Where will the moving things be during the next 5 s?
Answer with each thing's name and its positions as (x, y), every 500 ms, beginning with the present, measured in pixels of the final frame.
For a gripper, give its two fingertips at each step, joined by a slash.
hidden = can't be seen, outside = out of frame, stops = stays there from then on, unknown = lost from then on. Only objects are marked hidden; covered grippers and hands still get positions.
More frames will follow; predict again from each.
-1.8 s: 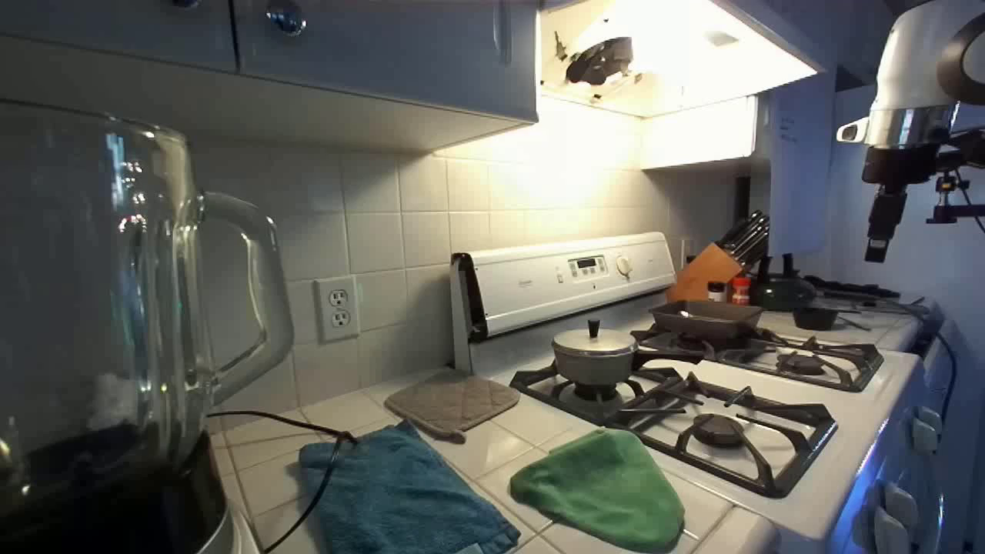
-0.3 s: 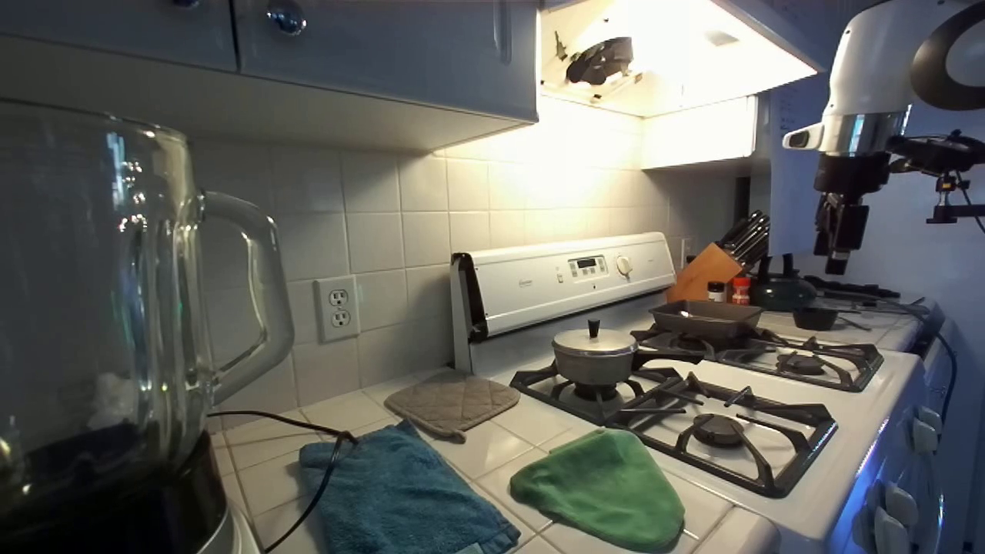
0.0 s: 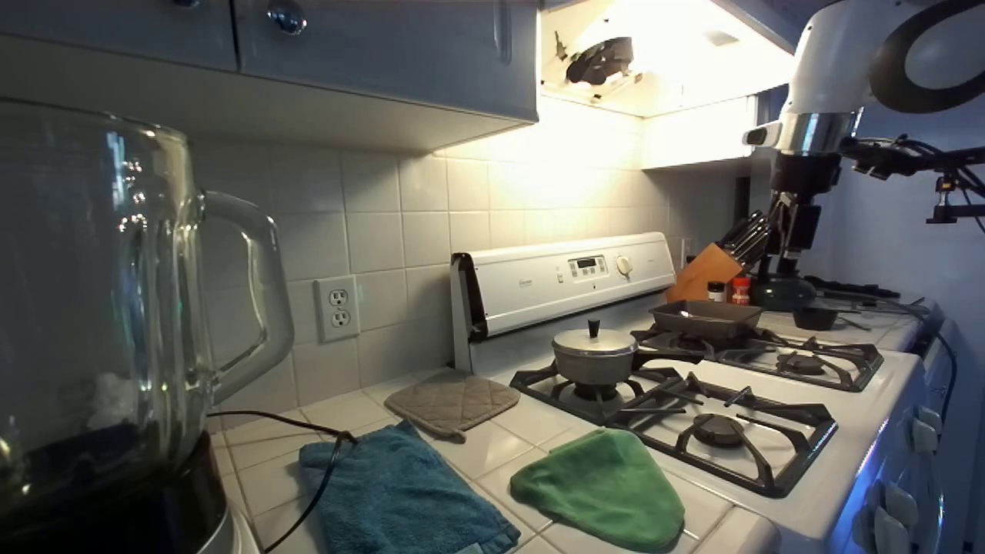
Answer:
gripper: (771, 255)/(783, 273) (728, 282)/(741, 299) (710, 296)/(721, 313) (693, 285)/(699, 303) (667, 307)/(672, 327) (652, 331)/(656, 352) (642, 337)/(645, 359) (644, 339)/(646, 361) (647, 347)/(647, 370) (644, 359)/(641, 376) (639, 365)/(637, 373)

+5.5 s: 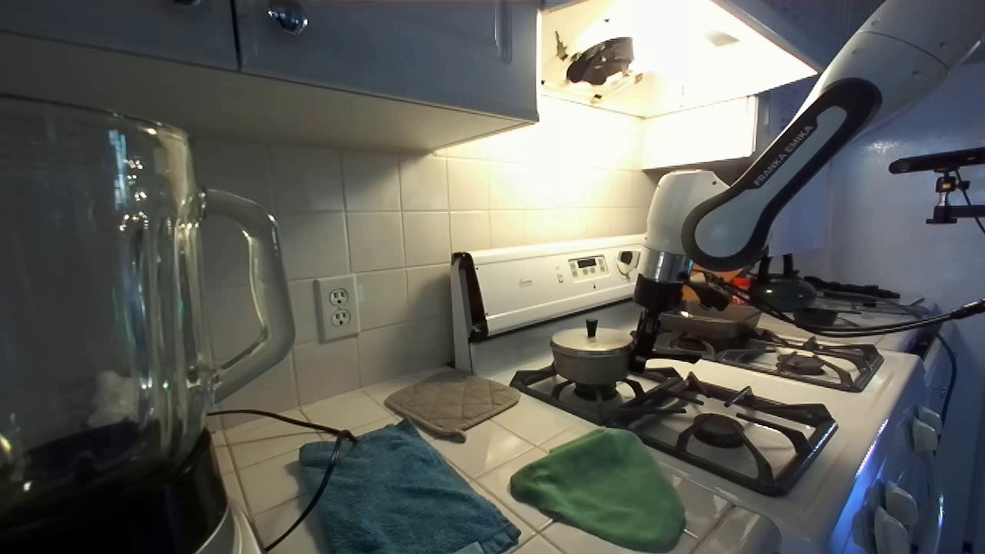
small metal saucepan with lid: (594, 356) (606, 356) (617, 357) (627, 361) (636, 365) (647, 369) (666, 368) stops
gripper: (639, 365)/(638, 373) (645, 358)/(648, 366) (657, 359)/(665, 366) (663, 358)/(675, 365) (660, 365)/(674, 372) (676, 353)/(693, 361) (698, 359)/(715, 366) (716, 368)/(735, 375) (709, 365)/(741, 376) stops

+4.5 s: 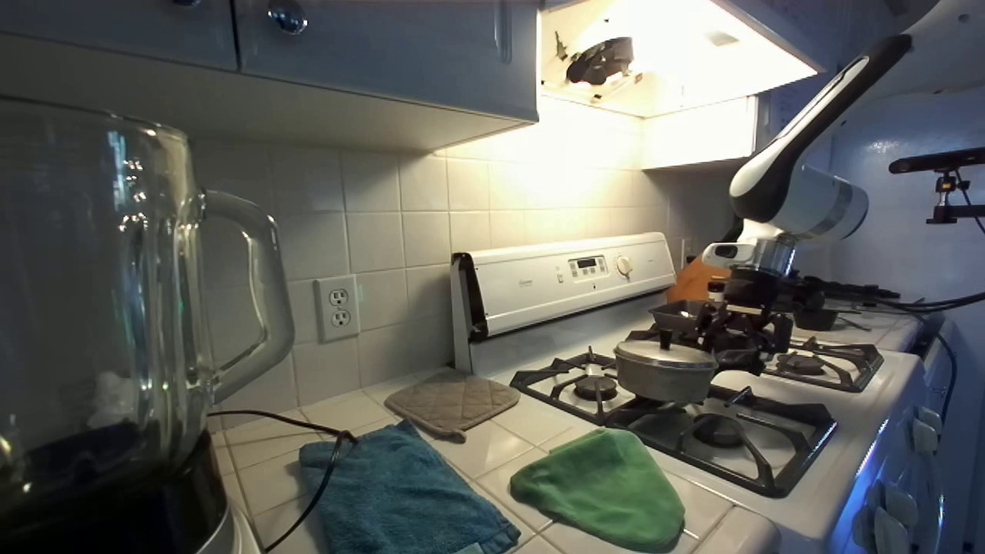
small metal saucepan with lid: (670, 371) (670, 371) (670, 371) (670, 371) (670, 371) (666, 370) (660, 369) (646, 374) stops
gripper: (707, 364)/(753, 377) (705, 360)/(746, 373) (706, 371)/(741, 382) (710, 381)/(731, 388) (704, 379)/(729, 388) (703, 383)/(714, 388) (700, 383)/(709, 387) (686, 375)/(698, 380) (687, 374)/(701, 380) (690, 371)/(703, 375) (685, 368)/(714, 375)

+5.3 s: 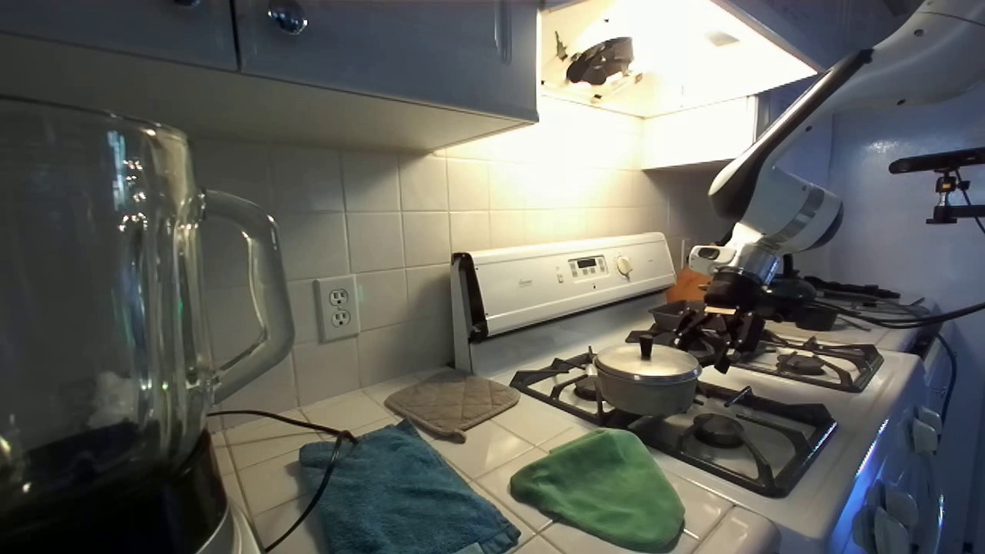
small metal saucepan with lid: (648, 379) (648, 380) (649, 381) (651, 382) (672, 383) (694, 384) (709, 385) stops
gripper: (681, 364)/(720, 374) (682, 373)/(711, 380) (684, 376)/(700, 380) (685, 374)/(702, 379) (702, 376)/(722, 380) (719, 375)/(741, 379) (728, 375)/(751, 378) (730, 373)/(753, 376) (716, 363)/(762, 369) (700, 333)/(753, 344) (678, 296)/(727, 313)

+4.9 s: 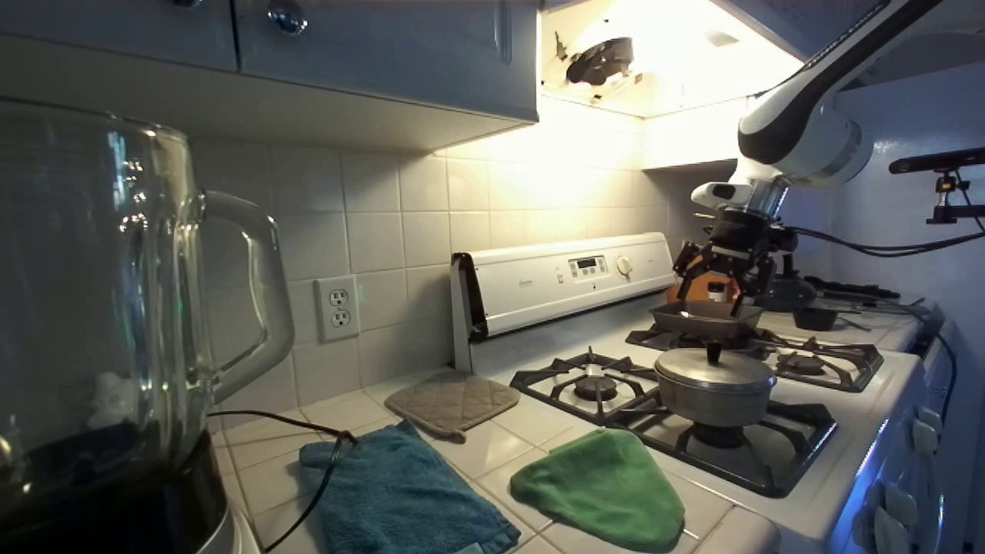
gripper: (684, 303)/(734, 319) (664, 285)/(713, 307) (657, 297)/(710, 322) (658, 310)/(719, 333) (659, 315)/(725, 335) (647, 327)/(723, 346) (638, 346)/(718, 361) (631, 362)/(715, 376) (616, 371)/(700, 387) (606, 361)/(684, 382) (613, 372)/(689, 395)

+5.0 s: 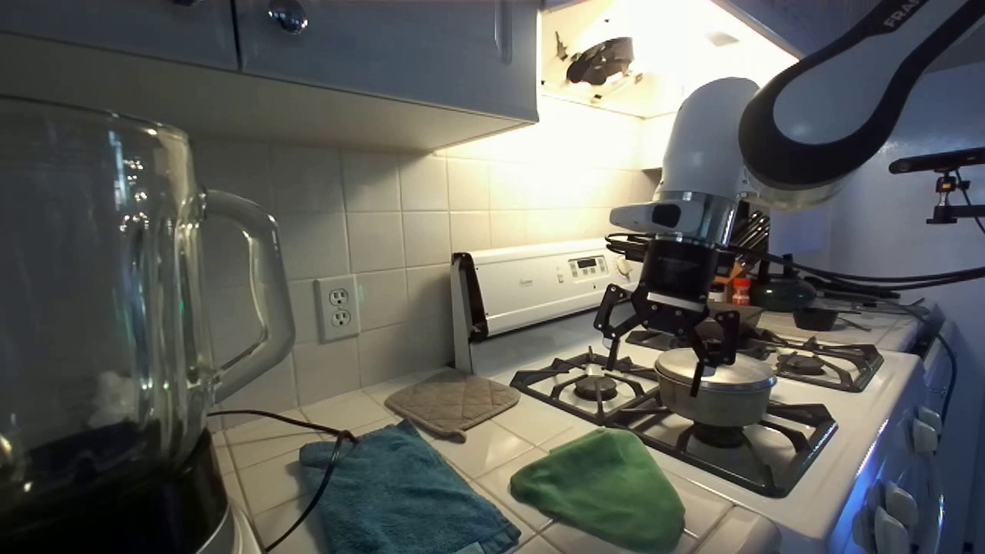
green cloth: (603, 488) (603, 488) (603, 488) (603, 488) (603, 488) (603, 488) (601, 487) (596, 487) (597, 468) (610, 423) (619, 389)
gripper: (613, 372)/(689, 395) (620, 405)/(701, 428) (604, 420)/(684, 445) (581, 427)/(655, 453) (583, 447)/(625, 463) (578, 445)/(611, 458) (563, 427)/(623, 453) (571, 447)/(605, 462) (576, 436)/(579, 437) (600, 382)/(603, 383) (631, 336)/(633, 337)

